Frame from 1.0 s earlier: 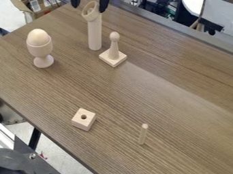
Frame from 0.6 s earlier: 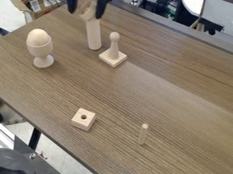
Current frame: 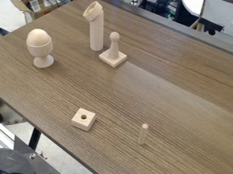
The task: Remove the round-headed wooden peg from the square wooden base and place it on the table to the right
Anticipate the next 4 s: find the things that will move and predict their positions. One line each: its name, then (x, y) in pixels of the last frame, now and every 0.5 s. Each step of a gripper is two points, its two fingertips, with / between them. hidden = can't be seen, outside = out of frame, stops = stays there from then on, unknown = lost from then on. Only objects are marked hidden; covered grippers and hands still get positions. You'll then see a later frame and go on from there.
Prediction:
round-headed wooden peg: (114, 46) (114, 46) (114, 46) (114, 46) (117, 43) (120, 39) (131, 28) (140, 39) (142, 43)
black robot gripper: outside outside (96, 29)/(126, 34) (97, 39)/(126, 41) (103, 40)/(126, 43) (109, 39)/(127, 41) (122, 30)/(136, 33) (130, 40)/(143, 43) (131, 43)/(147, 48)

